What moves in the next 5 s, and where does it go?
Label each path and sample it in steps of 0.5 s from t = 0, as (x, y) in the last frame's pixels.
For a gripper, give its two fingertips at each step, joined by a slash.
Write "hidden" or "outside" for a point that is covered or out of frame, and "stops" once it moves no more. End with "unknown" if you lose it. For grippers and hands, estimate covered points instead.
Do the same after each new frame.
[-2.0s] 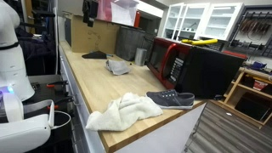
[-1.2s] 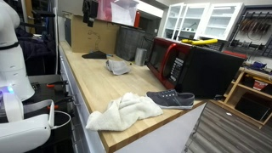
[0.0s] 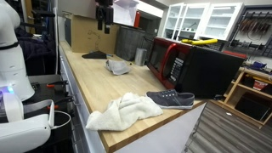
gripper: (108, 34)/(101, 30) (119, 46)/(112, 41) (127, 56)/(121, 52) (132, 58)/(126, 55) (131, 58)/(126, 55) (131, 58)/(126, 55) (132, 59)/(126, 56) (129, 63)/(123, 58) (126, 64)/(120, 60) (124, 72)/(120, 67) (123, 75)/(120, 67)

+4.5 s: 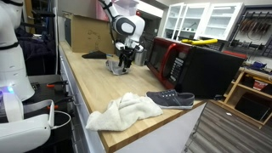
grey towel: (118, 67) (118, 67) (118, 67) (118, 67) (118, 66) (118, 66) (120, 67) (122, 64) (124, 64) (126, 74) (126, 78)
gripper: (124, 72)/(120, 66) (123, 74)/(120, 67) (118, 76)/(116, 68) (116, 75)/(116, 68) (116, 72)/(116, 70) (119, 68)/(119, 68) (124, 63)/(123, 63) (130, 54)/(129, 54) (133, 54)/(133, 54) (139, 53)/(136, 54) (139, 48)/(133, 50)

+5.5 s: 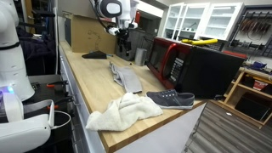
grey towel: (126, 78) (126, 78) (126, 78) (125, 78) (123, 76) (120, 75) (118, 71) (116, 69) stops
gripper: (127, 56)/(121, 52) (122, 63)/(115, 58) (118, 69)/(111, 65) (115, 70)/(112, 68) (113, 68)/(113, 67) (115, 66)/(115, 66) (116, 63)/(116, 63) (118, 59)/(119, 57) (121, 55)/(120, 51) (119, 64)/(116, 61) (117, 75)/(116, 74)

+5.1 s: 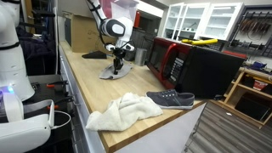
grey towel: (116, 70) (111, 70) (107, 69) (106, 68) (106, 68) (106, 68) (106, 68) (106, 68) (107, 68) (109, 67) (112, 69)
gripper: (116, 74)/(116, 74) (108, 74)/(108, 74) (101, 72)/(100, 72) (101, 64)/(99, 63) (105, 56)/(100, 53) (108, 63)/(102, 58) (107, 64)/(105, 62) (105, 64)/(105, 64) (109, 60)/(109, 60) (119, 59)/(119, 59) (128, 58)/(128, 58)

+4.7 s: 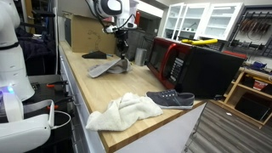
grey towel: (110, 68) (113, 70) (115, 74) (115, 74) (115, 74) (115, 74) (115, 74) (115, 74) (115, 74) (116, 74) (115, 77)
gripper: (123, 59)/(123, 59) (131, 57)/(131, 57) (135, 56)/(131, 57) (129, 58)/(124, 57) (114, 65)/(111, 60) (110, 71)/(107, 65) (108, 78)/(105, 72) (105, 85)/(103, 79) (106, 85)/(105, 82) (107, 83)/(107, 82) (107, 84)/(107, 84)

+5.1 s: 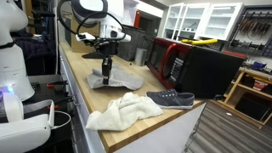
grey towel: (115, 78) (113, 84) (113, 84) (113, 84) (113, 84) (113, 84) (113, 84) (113, 84) (113, 84) (113, 83) (113, 80)
gripper: (107, 84)/(107, 83) (113, 72)/(113, 71) (115, 61)/(113, 59) (112, 62)/(106, 59) (111, 64)/(103, 62) (112, 63)/(102, 63) (112, 64)/(105, 64) (112, 66)/(110, 66) (113, 69)/(112, 68) (109, 66)/(109, 66) (111, 56)/(111, 56)

